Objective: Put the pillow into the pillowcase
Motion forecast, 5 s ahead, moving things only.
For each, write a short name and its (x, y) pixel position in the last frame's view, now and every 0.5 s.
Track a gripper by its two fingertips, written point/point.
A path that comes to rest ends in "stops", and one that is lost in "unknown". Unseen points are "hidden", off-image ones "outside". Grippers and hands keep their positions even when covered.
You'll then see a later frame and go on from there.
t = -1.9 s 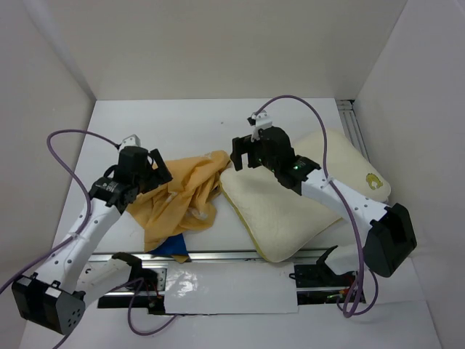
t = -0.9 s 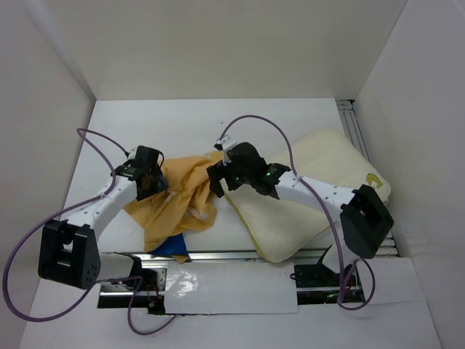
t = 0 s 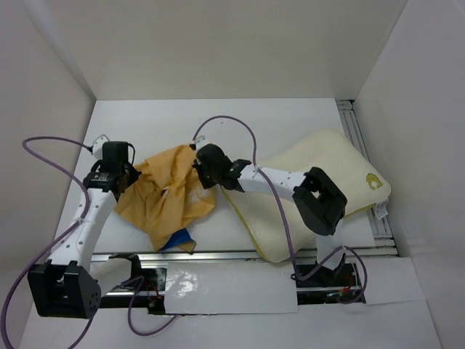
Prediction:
orange pillowcase: (167, 195) (166, 130) (171, 143) (161, 152) (160, 153) (157, 153) (169, 190) (181, 210) (183, 211) (180, 211) (168, 211)
robot's left gripper: (131, 175)/(131, 175) (75, 134)/(75, 134) (83, 112)/(83, 112) (107, 131)/(125, 119) (119, 157)/(138, 144) (143, 178)/(144, 176) (189, 204)/(190, 204) (199, 183)/(222, 178) (176, 145)/(198, 137) (177, 148)/(192, 143) (174, 158)/(174, 158)
robot's right gripper: (202, 179)/(202, 179) (245, 96)/(245, 96) (253, 80)/(253, 80) (220, 135)/(238, 126) (229, 136)/(249, 129) (203, 160)/(222, 153) (189, 147)/(207, 143) (211, 128)/(229, 124) (233, 167)/(253, 157) (218, 231)/(235, 212) (219, 232)/(234, 217)

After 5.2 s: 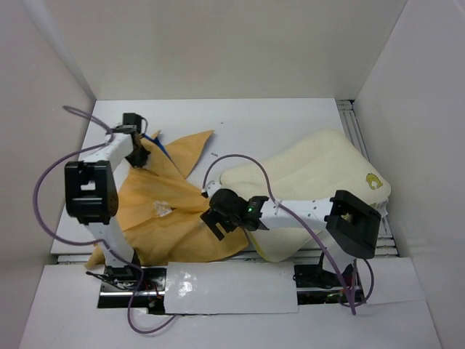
orange pillowcase: (164, 212) (147, 210) (139, 209) (126, 174) (111, 134) (130, 147) (162, 183) (163, 189) stops
robot's left gripper: (142, 166)/(142, 166) (105, 178)/(105, 178) (89, 180)/(89, 180) (63, 136)/(63, 136) outside (12, 110)/(12, 110) (90, 155)/(103, 137) (141, 139)/(162, 128) (187, 187)/(206, 185) (192, 189)/(207, 188) (193, 196)/(203, 195)
robot's right gripper: (215, 230)/(231, 214) (207, 214)/(223, 199) (209, 201)/(210, 201) (206, 134)/(206, 134) (256, 67)/(256, 67) (242, 45)/(242, 45) (216, 110)/(233, 97) (244, 119)/(268, 110) (261, 179)/(285, 175) (248, 207)/(270, 197) (253, 201)/(274, 194)

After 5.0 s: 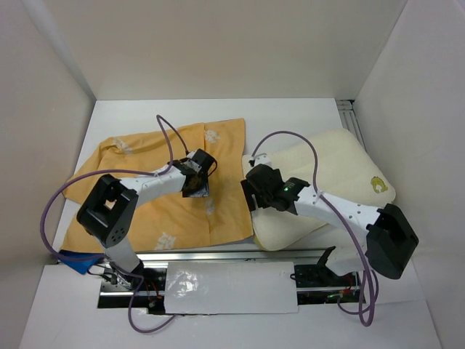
cream pillow: (310, 187) (311, 174) (305, 166) (286, 181) (285, 184) (286, 182) (279, 184) (274, 186) (267, 186) (252, 167) (254, 155)
robot's left gripper: (192, 195)/(203, 195) (195, 191)/(195, 191) (194, 187)/(194, 187) (188, 191)/(193, 190) (188, 189)/(190, 189) (182, 180)/(182, 180) (185, 180)/(185, 180) (183, 179)/(183, 179) (186, 179)/(186, 179) (194, 184)/(194, 184) (189, 191)/(189, 191)
robot's right gripper: (252, 201)/(273, 194) (276, 188)/(276, 188) (269, 157)/(269, 157) (239, 183)/(239, 183) (241, 189)/(241, 189) (245, 189)/(245, 189) (251, 164)/(251, 164) (232, 196)/(232, 196) (222, 195)/(222, 195) (203, 170)/(203, 170) (213, 151)/(213, 151)

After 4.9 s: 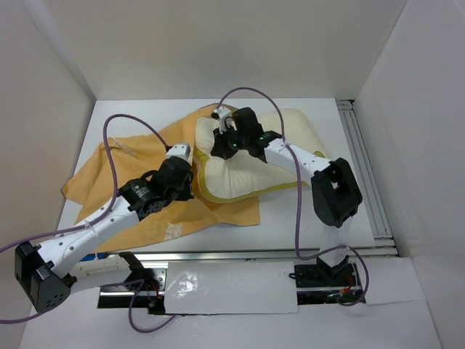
orange pillowcase: (158, 185) (158, 183) (158, 185) (158, 186) (158, 186) (158, 186) (158, 186) (158, 186) (157, 187) (151, 191) (149, 169)
cream pillow: (254, 156) (251, 153) (248, 154) (247, 155) (247, 155) (247, 155) (247, 155) (247, 155) (241, 160) (231, 167) (209, 172)
robot's left gripper: (190, 188)/(190, 188) (199, 191)/(199, 191) (207, 193)/(208, 193) (180, 177)/(205, 173) (183, 117)/(206, 117) (189, 107)/(209, 113) (196, 106)/(215, 115) (206, 124)/(206, 124) (194, 97)/(194, 97) (225, 100)/(225, 100) (243, 103)/(243, 103)
robot's right gripper: (212, 153)/(212, 153) (205, 148)/(205, 148) (198, 160)/(199, 160) (207, 153)/(227, 154) (228, 141)/(243, 125) (230, 142)/(238, 124) (229, 143)/(236, 127) (232, 136)/(233, 134) (233, 139)/(233, 139) (217, 141)/(217, 141) (198, 142)/(198, 142)

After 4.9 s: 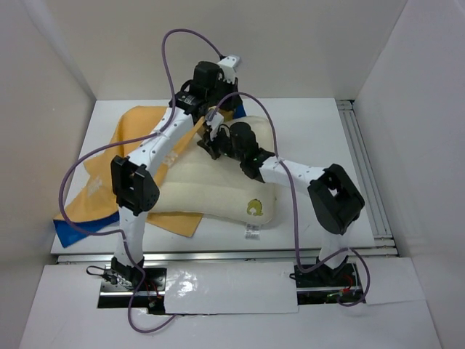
orange pillowcase: (149, 169) (149, 172) (149, 172) (149, 172) (149, 172) (150, 171) (153, 171) (162, 176) (170, 182) stops
cream pillow: (209, 172) (207, 172) (207, 172) (207, 172) (207, 172) (208, 170) (205, 163) (205, 164) (215, 170) stops
robot's left gripper: (243, 102)/(243, 102) (223, 102)/(242, 105) (148, 176)/(171, 165) (138, 222)/(155, 204) (140, 210)/(147, 202) (145, 204)/(145, 204) (189, 189)/(189, 189) (223, 200)/(223, 200) (226, 207)/(237, 210) (212, 171)/(233, 173) (211, 133)/(229, 136)
robot's right gripper: (198, 142)/(198, 142) (206, 152)/(225, 138) (203, 191)/(212, 167) (190, 200)/(195, 176) (189, 189)/(191, 182) (191, 181)/(191, 181) (185, 160)/(185, 160) (186, 159)/(186, 159) (212, 165)/(232, 156) (257, 148)/(280, 148) (280, 132)/(302, 138)

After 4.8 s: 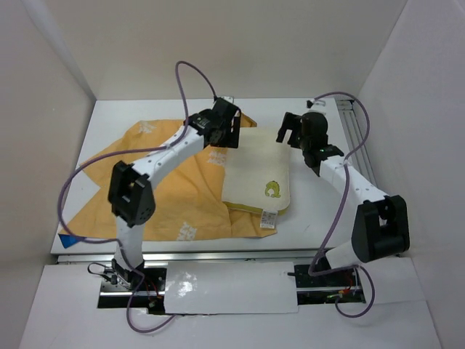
orange pillowcase: (171, 182) (172, 182) (170, 178) (174, 164) (189, 140) (188, 145) (191, 154) (188, 153) (189, 165) stops
cream pillow: (217, 171) (217, 169) (210, 165) (204, 153) (209, 138) (209, 141) (211, 150) (211, 144) (215, 154) stops
robot's left gripper: (212, 142)/(232, 144) (216, 133)/(222, 134) (216, 129)/(216, 129) (215, 114)/(215, 114) (240, 119)/(240, 119) (235, 112)/(235, 112) (245, 103)/(245, 103) (267, 128)/(267, 128) (250, 127)/(265, 131) (214, 152)/(235, 156) (182, 219)/(206, 223)
robot's right gripper: (279, 132)/(302, 137) (273, 140)/(293, 145) (261, 141)/(261, 141) (244, 138)/(245, 138) (241, 139)/(241, 139) (245, 143)/(245, 142) (248, 150)/(249, 149) (252, 137)/(256, 135) (257, 152)/(277, 149) (261, 158)/(285, 156) (237, 199)/(256, 182)

